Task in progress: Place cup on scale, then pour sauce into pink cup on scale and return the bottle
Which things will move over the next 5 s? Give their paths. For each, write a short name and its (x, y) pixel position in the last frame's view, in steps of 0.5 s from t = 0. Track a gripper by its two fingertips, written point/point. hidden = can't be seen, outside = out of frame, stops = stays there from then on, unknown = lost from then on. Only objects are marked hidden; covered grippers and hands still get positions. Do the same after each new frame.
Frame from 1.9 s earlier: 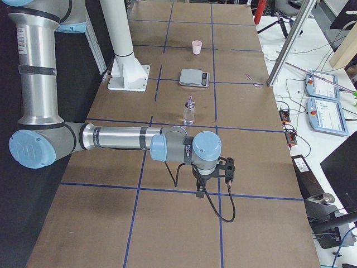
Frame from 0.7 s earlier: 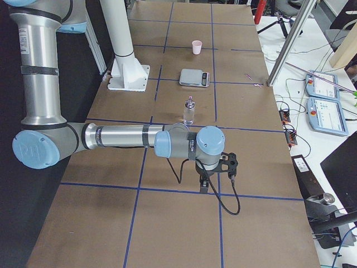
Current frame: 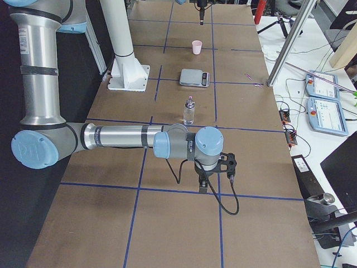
pink cup: (196, 47) (196, 47) (196, 47) (196, 47) (196, 47) (196, 47) (196, 45) (196, 49) (196, 57) (196, 65) (195, 68)
robot's left gripper: (204, 20)/(203, 25) (201, 30)/(202, 36) (199, 34)/(200, 40) (199, 36)/(200, 42) (198, 38)/(199, 44) (197, 41)/(198, 45) (197, 42)/(197, 42) (198, 38)/(198, 38) (196, 51)/(196, 51) (195, 61)/(195, 62) (194, 65)/(194, 65)
robot's right gripper: (203, 168)/(202, 188) (205, 166)/(204, 186) (205, 165)/(205, 185) (205, 164)/(205, 184) (206, 163)/(205, 183) (206, 163)/(205, 183) (206, 162)/(206, 182) (206, 160)/(206, 180) (206, 159)/(206, 179) (206, 156)/(206, 176) (206, 155)/(206, 175)

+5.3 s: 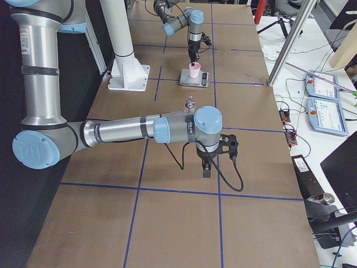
robot's left gripper: (193, 65)/(194, 66) (193, 56)/(196, 61) (201, 38)/(204, 43) (209, 21)/(211, 27) (214, 14)/(215, 20) (213, 13)/(214, 19) (212, 6)/(210, 13) stops
robot's right gripper: (206, 154)/(207, 174) (207, 144)/(208, 164) (202, 112)/(201, 129) (194, 90)/(191, 105) (185, 87)/(183, 100) (181, 93)/(180, 104) (186, 104)/(186, 115) (186, 108)/(187, 119) (188, 107)/(188, 118) stops

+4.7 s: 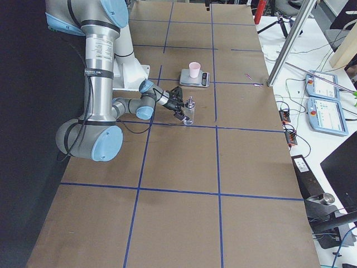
clear sauce bottle with metal spout: (189, 112) (189, 112) (189, 111) (190, 110) (192, 104) (194, 99) (198, 89) (202, 77) (205, 71) stops
robot's left gripper: (212, 3)/(210, 11) (213, 3)/(211, 11) (213, 3)/(211, 10) (213, 3)/(211, 11) (212, 4)/(211, 11) (212, 3)/(211, 11) (212, 2)/(210, 9) outside outside outside outside
robot's right gripper: (188, 109)/(189, 119) (188, 110)/(189, 120) (189, 110)/(190, 120) (192, 109)/(192, 119) (194, 109)/(195, 117) (197, 101)/(198, 108) (200, 90)/(202, 96) (205, 80)/(208, 83) (207, 75)/(211, 74) (208, 74)/(212, 71) (208, 77)/(212, 73)

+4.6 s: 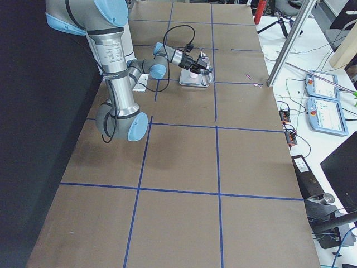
robot's right gripper: (208, 75)/(212, 71) (208, 78)/(212, 73) (208, 80)/(211, 75) (208, 80)/(211, 74) (209, 79)/(211, 71) (209, 77)/(211, 68) (210, 75)/(211, 65) (210, 72)/(211, 62) (210, 69)/(212, 59) (210, 72)/(211, 63) (209, 74)/(211, 66)

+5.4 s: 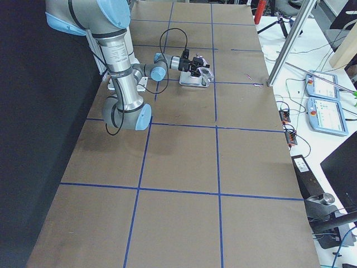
clear sauce bottle with metal spout: (205, 70) (204, 75) (203, 80) (201, 85) (202, 94) (203, 105) (204, 111) (204, 112) (202, 114) (201, 115) (200, 116)
robot's right gripper: (208, 74)/(210, 68) (205, 71)/(207, 68) (203, 72)/(205, 72) (205, 85)/(206, 89) (207, 97)/(207, 103) (208, 107)/(207, 114) (207, 113)/(205, 121) (208, 113)/(205, 121) (205, 114)/(203, 121) (205, 116)/(203, 124) (205, 117)/(202, 124)

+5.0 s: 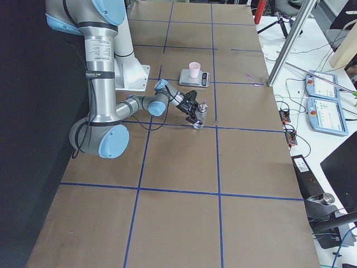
robot's right gripper: (205, 117)/(202, 124) (204, 115)/(201, 125) (203, 116)/(199, 127) (197, 116)/(193, 126) (188, 111)/(183, 121) (174, 99)/(169, 108) (170, 80)/(164, 88) (187, 78)/(186, 88) (203, 95)/(207, 107) (209, 135)/(217, 151) (205, 155)/(212, 173)

